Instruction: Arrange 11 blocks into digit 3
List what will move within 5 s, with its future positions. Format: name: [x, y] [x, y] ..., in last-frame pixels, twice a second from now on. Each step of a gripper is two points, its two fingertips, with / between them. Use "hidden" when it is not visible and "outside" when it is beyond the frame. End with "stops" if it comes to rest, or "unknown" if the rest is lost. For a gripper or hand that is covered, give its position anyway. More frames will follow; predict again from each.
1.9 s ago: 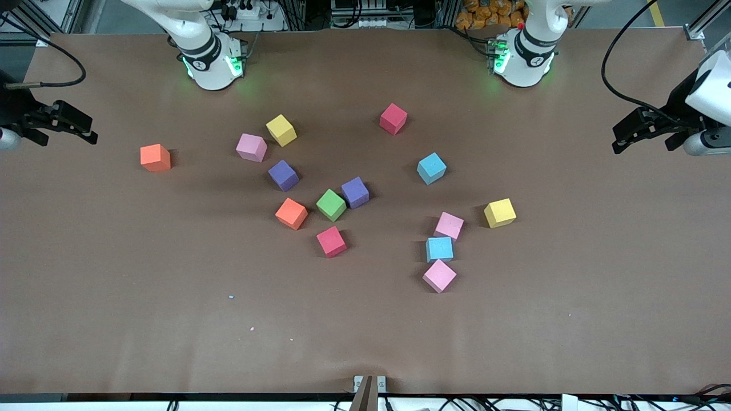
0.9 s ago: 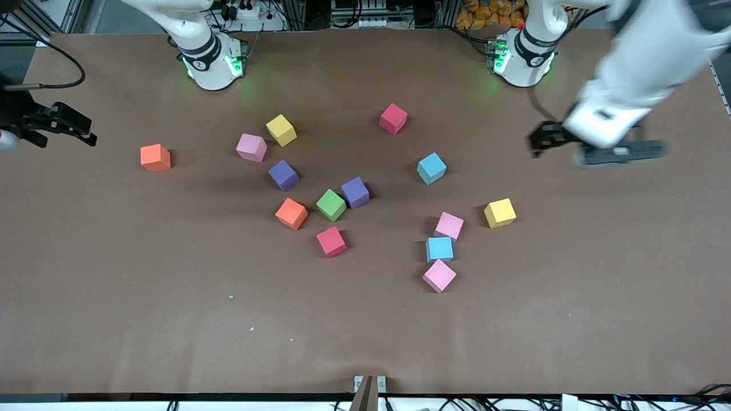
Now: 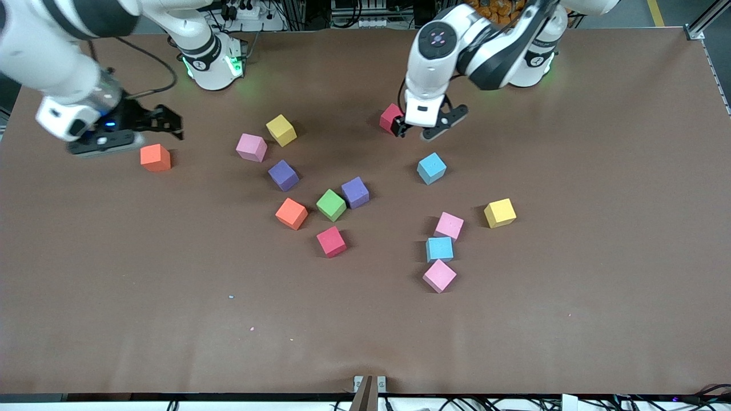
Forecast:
red cube: [393, 119] [393, 119] [393, 119] [393, 119] [388, 119] [381, 122] [371, 137] [368, 140] [368, 140] [369, 140] hidden
purple cube: [283, 175] [283, 175] [283, 175] [283, 175] [283, 175] [283, 175] [281, 175] [285, 172] [291, 167] [304, 154] [314, 148]
robot's left gripper: [402, 135]/[428, 118] [390, 132]/[410, 113] [391, 132]/[407, 110] [389, 128]/[404, 106] [387, 124]/[399, 109] [373, 121]/[388, 114] [361, 135]/[376, 132] [360, 139]/[375, 138] [360, 140]/[376, 139] [354, 148]/[382, 144] [364, 153]/[393, 146]
robot's right gripper: [144, 144]/[181, 137] [197, 142]/[230, 138] [226, 142]/[255, 150] [255, 155]/[275, 174] [276, 160]/[293, 180] [275, 162]/[293, 181] [275, 167]/[288, 180] [275, 167]/[287, 178] [288, 158]/[296, 173] [301, 143]/[306, 159] [312, 137]/[316, 153]

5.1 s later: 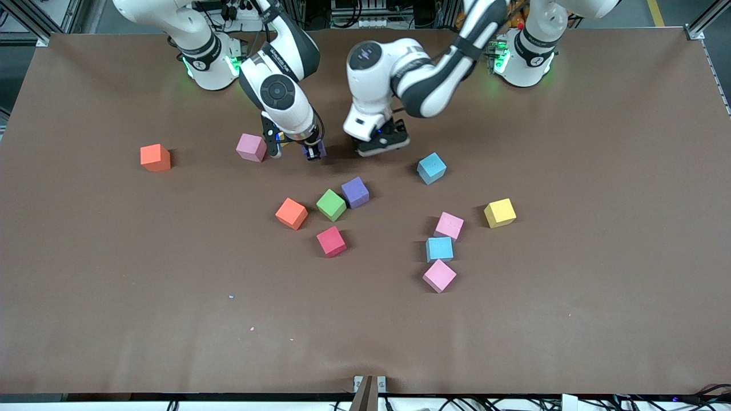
purple cube: [315, 147] [328, 139] [337, 136] [342, 134] [346, 135] [349, 137] stops
light blue cube: [431, 168] [431, 168] [431, 168] [431, 168] [429, 167] [425, 166] [414, 162] [408, 156] [403, 151] [402, 146] [399, 141]
robot's left gripper: [367, 155]/[396, 147] [409, 171]/[434, 154] [424, 175]/[446, 158] [427, 178]/[447, 159] [426, 177]/[442, 160] [423, 173]/[432, 160] [410, 169]/[416, 155] [408, 165]/[409, 150] [404, 159]/[401, 144] [403, 155]/[400, 139] [398, 149]/[396, 134]
robot's right gripper: [312, 137]/[316, 153] [325, 137]/[327, 153] [338, 125]/[338, 140] [342, 126]/[342, 141] [347, 128]/[348, 143] [350, 131]/[351, 145] [351, 131]/[352, 147] [352, 125]/[352, 150] [339, 128]/[344, 154] [316, 153]/[335, 173] [314, 179]/[337, 197]

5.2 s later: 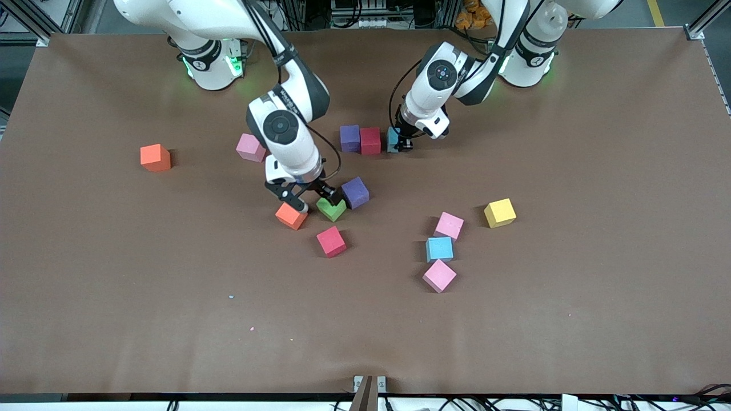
purple cube: [355, 192] [355, 192] [355, 192] [355, 192] [356, 191] [357, 191] [360, 181] [360, 175] [356, 172] [352, 168] [351, 166]
robot's left gripper: [397, 148]/[395, 133] [393, 147]/[391, 132] [391, 148]/[390, 132] [389, 149]/[388, 134] [389, 153]/[388, 132] [386, 157]/[384, 132] [387, 153]/[386, 127] [399, 170]/[398, 142] [408, 193]/[411, 165] [427, 211]/[442, 186] [438, 209]/[465, 193]
robot's right gripper: [309, 186]/[333, 202] [312, 191]/[335, 207] [329, 185]/[347, 206] [345, 184]/[358, 207] [350, 183]/[364, 206] [356, 184]/[368, 195] [350, 179]/[367, 183] [347, 169]/[364, 168] [343, 170]/[360, 167] [339, 167]/[357, 164] [337, 164]/[355, 161]

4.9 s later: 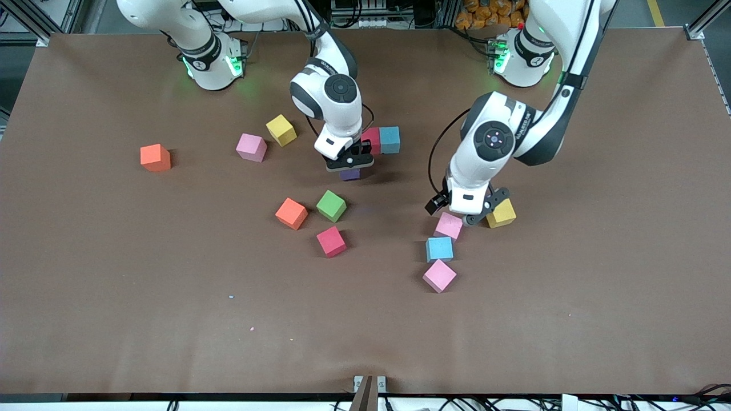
robot's left gripper: [434, 210]/[458, 191] [444, 209]/[474, 199] [445, 211]/[476, 205] [443, 212]/[475, 211] [431, 216]/[462, 221] [433, 216]/[462, 227] [432, 217]/[461, 228] [432, 218]/[461, 229] [437, 222]/[456, 230] [438, 222]/[459, 226] [447, 209]/[469, 208]
robot's right gripper: [338, 165]/[355, 162] [341, 159]/[358, 157] [342, 157]/[359, 154] [340, 156]/[357, 153] [340, 156]/[357, 153] [335, 155]/[362, 150] [331, 152]/[360, 149] [319, 167]/[349, 166] [304, 184]/[334, 188] [314, 188]/[339, 201] [317, 194]/[339, 211]

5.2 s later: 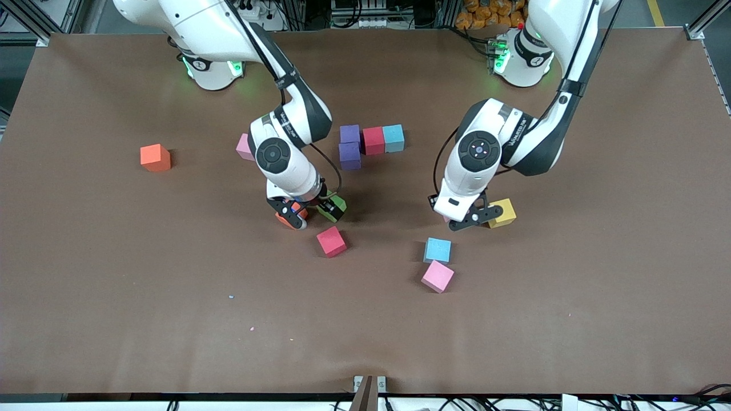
pink cube: [455, 211] [449, 205] [445, 204] [443, 204] [439, 202] [434, 199] [429, 196] [431, 197] [436, 201] [441, 204] [438, 207]
green cube: [331, 205] [332, 205] [334, 205] [343, 200] [347, 194] [348, 191] [348, 188] [352, 184] [354, 181] stops
robot's left gripper: [442, 207]/[462, 200] [435, 206]/[449, 191] [437, 210]/[440, 189] [441, 214]/[440, 193] [435, 208]/[430, 189] [430, 204]/[424, 185] [429, 204]/[424, 185] [429, 204]/[424, 185] [437, 209]/[432, 189] [445, 216]/[439, 196] [443, 216]/[437, 196]
robot's right gripper: [315, 196]/[336, 214] [317, 200]/[338, 218] [317, 205]/[334, 217] [334, 199]/[351, 203] [335, 202]/[350, 201] [335, 194]/[350, 193] [336, 192]/[351, 191] [342, 189]/[357, 188] stops

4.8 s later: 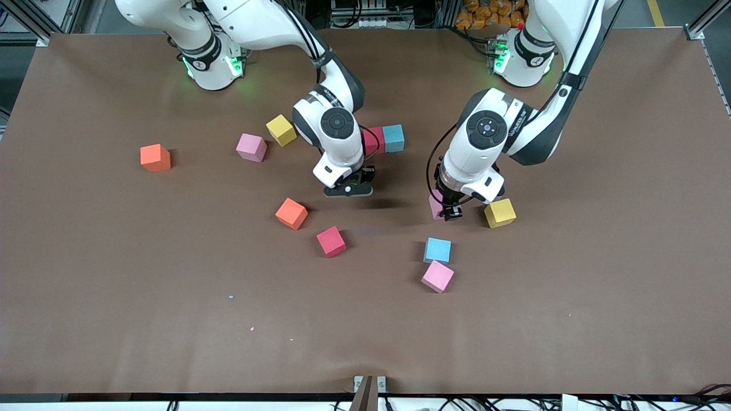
pink cube: [441, 204] [434, 209] [431, 212] [428, 215] [415, 206] [397, 194] [386, 182] [381, 178] [377, 176] stops
robot's left gripper: [443, 215]/[438, 195] [439, 219]/[433, 199] [432, 226]/[425, 205] [431, 225]/[425, 205] [418, 217]/[412, 197] [398, 202]/[392, 183] [383, 190]/[379, 171] [376, 183]/[373, 165] [374, 183]/[372, 165] stops
robot's right gripper: [345, 185]/[360, 184] [344, 184]/[359, 183] [342, 183]/[357, 182] [333, 181]/[361, 181] [328, 184]/[359, 186] [314, 196]/[345, 200] [296, 216]/[327, 222] [297, 233]/[328, 239] [303, 245]/[334, 250] [306, 256]/[338, 256] [313, 255]/[345, 248]

